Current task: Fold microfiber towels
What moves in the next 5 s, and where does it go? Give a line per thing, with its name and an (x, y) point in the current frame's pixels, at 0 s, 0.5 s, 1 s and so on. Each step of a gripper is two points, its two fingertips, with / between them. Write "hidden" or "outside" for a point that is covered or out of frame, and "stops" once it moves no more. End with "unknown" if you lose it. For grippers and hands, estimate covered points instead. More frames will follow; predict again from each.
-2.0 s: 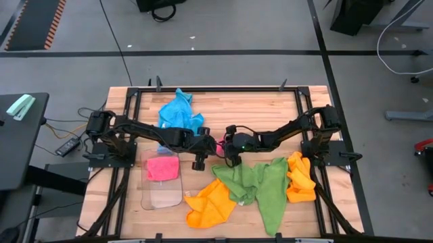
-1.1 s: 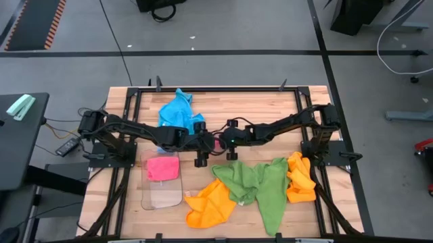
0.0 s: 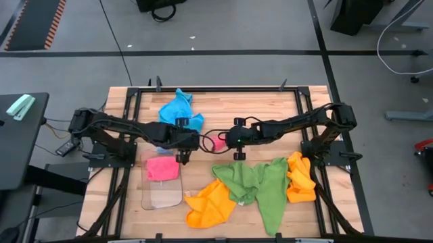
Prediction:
pink towel: (217, 144) (217, 145) (216, 145) (214, 142) (213, 141) (213, 140) (213, 139) (211, 139) (195, 151) (167, 168) (149, 178)
robot's left gripper: (190, 136)/(191, 141) (173, 152)/(173, 158) (178, 151)/(179, 159) (197, 135)/(199, 150) (211, 128)/(214, 147) (213, 129)/(215, 147) (211, 132)/(212, 141) (210, 136)/(210, 138) (191, 146)/(191, 147) (158, 166)/(158, 167) (148, 176)/(148, 177)
robot's right gripper: (229, 141)/(229, 139) (229, 142)/(229, 141) (218, 145)/(218, 144) (217, 141)/(217, 140) (217, 139)/(218, 138) (217, 140)/(217, 139) (216, 140)/(216, 139) (218, 144)/(219, 137) (229, 137)/(229, 128) (226, 135)/(227, 126) (226, 132)/(227, 123)

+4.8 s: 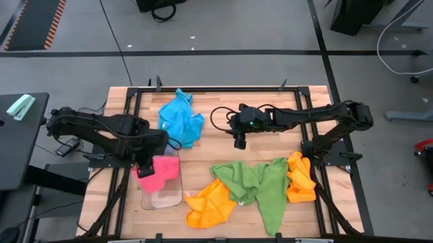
pink towel: (149, 177) (150, 181) (150, 186) (144, 194) (131, 202) (133, 201) (141, 196) (143, 197) (145, 197) (149, 194) (153, 195)
robot's left gripper: (148, 173)/(148, 174) (150, 178)/(150, 179) (151, 174)/(150, 174) (138, 191)/(137, 191) (120, 199)/(119, 199) (131, 196)/(130, 197) (143, 191)/(142, 191) (148, 194)/(147, 195) (152, 191)/(151, 191) (160, 191)/(159, 191) (164, 195)/(163, 195)
robot's right gripper: (226, 132)/(228, 123) (226, 131)/(227, 122) (225, 129)/(227, 120) (225, 127)/(228, 119) (224, 130)/(228, 122) (224, 133)/(227, 124) (226, 135)/(229, 127) (225, 135)/(228, 127) (224, 138)/(227, 130) stops

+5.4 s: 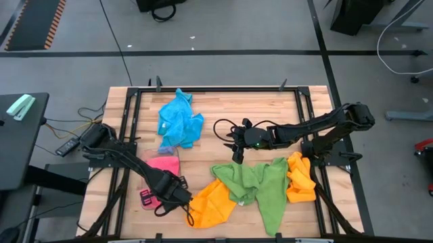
robot's left gripper: (165, 195)/(165, 196) (168, 195)/(167, 196) (172, 196)/(170, 197) (177, 189)/(169, 194) (170, 194)/(167, 197) (163, 184)/(163, 185) (194, 148)/(194, 150) (205, 127)/(205, 128) (211, 125)/(211, 126) (200, 109)/(200, 109) (190, 117)/(190, 119)
robot's right gripper: (224, 144)/(227, 135) (224, 143)/(227, 135) (224, 143)/(227, 135) (224, 143)/(227, 135) (224, 143)/(226, 134) (224, 143)/(226, 134) (224, 143)/(226, 134) (225, 142)/(228, 133) (225, 140)/(227, 132) (224, 132)/(226, 123) (225, 130)/(226, 121)

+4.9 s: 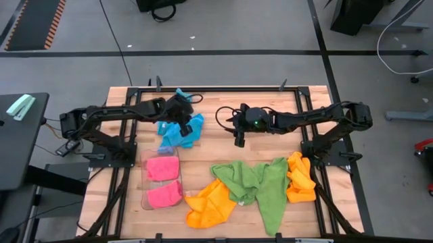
blue towel: (181, 130) (181, 130) (181, 130) (183, 129) (189, 127) (195, 128) (199, 130) (200, 130) (200, 132) (206, 137) (218, 134)
robot's left gripper: (191, 118)/(192, 119) (179, 111)/(183, 116) (179, 118)/(183, 122) (194, 115)/(194, 115) (208, 115)/(208, 115) (219, 121)/(219, 121) (223, 121)/(223, 121) (223, 122)/(223, 122) (222, 123)/(222, 126) (210, 130)/(211, 136) (209, 144)/(209, 149)
robot's right gripper: (225, 129)/(226, 121) (225, 128)/(227, 119) (225, 128)/(226, 119) (225, 128)/(226, 119) (226, 128)/(227, 119) (229, 126)/(230, 118) (228, 126)/(230, 119) (226, 124)/(227, 120) (227, 124)/(227, 124) (236, 130)/(236, 129) (248, 124)/(248, 124)

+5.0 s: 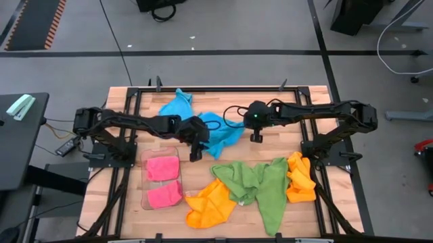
robot's left gripper: (209, 144)/(209, 149) (208, 145)/(207, 151) (209, 145)/(208, 151) (213, 145)/(213, 150) (224, 158)/(224, 159) (223, 159)/(222, 161) (212, 135)/(211, 141) (211, 114)/(211, 117) (202, 133)/(201, 135) (205, 132)/(202, 138) (203, 133)/(200, 138)
robot's right gripper: (248, 124)/(248, 124) (259, 118)/(260, 115) (259, 121)/(263, 111) (253, 118)/(257, 109) (244, 136)/(245, 126) (244, 141)/(246, 132) (246, 136)/(248, 127) stops

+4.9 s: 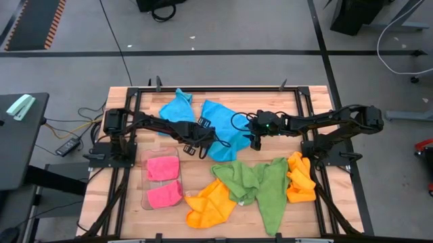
robot's left gripper: (203, 133)/(201, 138) (205, 133)/(205, 133) (219, 126)/(218, 127) (217, 122)/(216, 125) (204, 131)/(203, 136) (208, 143)/(205, 147) (209, 140)/(206, 143) (209, 142)/(208, 143) (211, 147)/(210, 147) (222, 153)/(222, 154) (220, 153)/(218, 157)
robot's right gripper: (243, 136)/(245, 126) (243, 136)/(245, 127) (243, 136)/(244, 127) (242, 137)/(243, 128) (237, 154)/(235, 144) (234, 154)/(233, 144) (234, 153)/(233, 143) (234, 152)/(233, 142) (234, 149)/(234, 139) (237, 147)/(237, 137) (240, 143)/(241, 133)

